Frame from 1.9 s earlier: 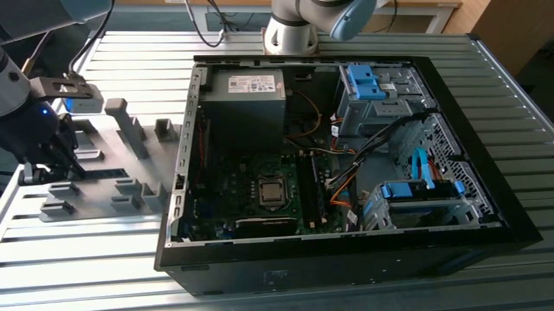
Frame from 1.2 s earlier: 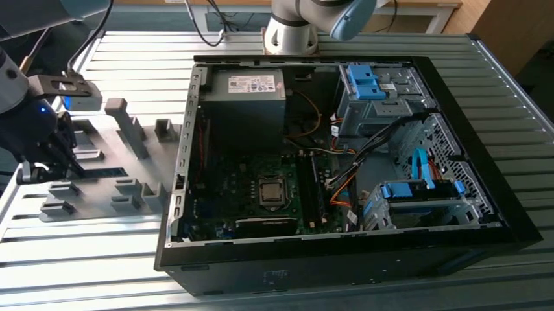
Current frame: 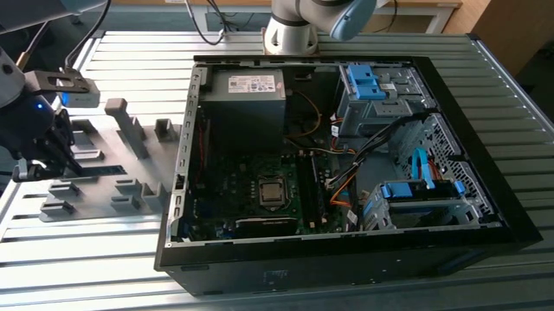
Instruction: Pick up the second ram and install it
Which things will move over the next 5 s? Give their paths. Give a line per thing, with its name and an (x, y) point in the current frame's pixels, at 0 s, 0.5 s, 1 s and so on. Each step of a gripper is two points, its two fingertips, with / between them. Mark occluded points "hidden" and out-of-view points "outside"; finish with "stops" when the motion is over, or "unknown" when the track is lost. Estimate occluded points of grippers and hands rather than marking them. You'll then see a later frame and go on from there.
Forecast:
green RAM stick: (80, 173) (79, 172) (78, 170) (78, 169) (77, 169) (76, 168) (76, 167) (75, 166) (75, 165) stops
gripper: (80, 177)/(80, 179) (79, 176)/(79, 178) (78, 174)/(77, 177) (77, 173)/(76, 176) (77, 173)/(76, 175) (76, 172)/(75, 175) (74, 171)/(73, 173) (73, 170)/(73, 172) stops

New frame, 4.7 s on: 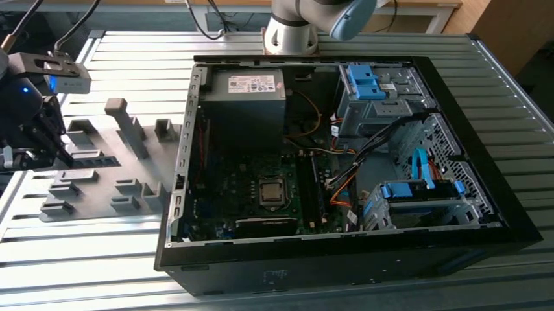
green RAM stick: (74, 163) (72, 161) (70, 159) (68, 157) (67, 155) (65, 153) (64, 151) (62, 149) (60, 148) (58, 146) (57, 144)
gripper: (72, 168)/(71, 171) (70, 167)/(69, 169) (68, 165)/(67, 167) (66, 163)/(66, 165) (65, 161)/(64, 164) (63, 160)/(62, 162) (61, 158)/(60, 160) (59, 156)/(58, 158) (57, 154)/(56, 156) (55, 152)/(54, 154) (53, 150)/(52, 153)

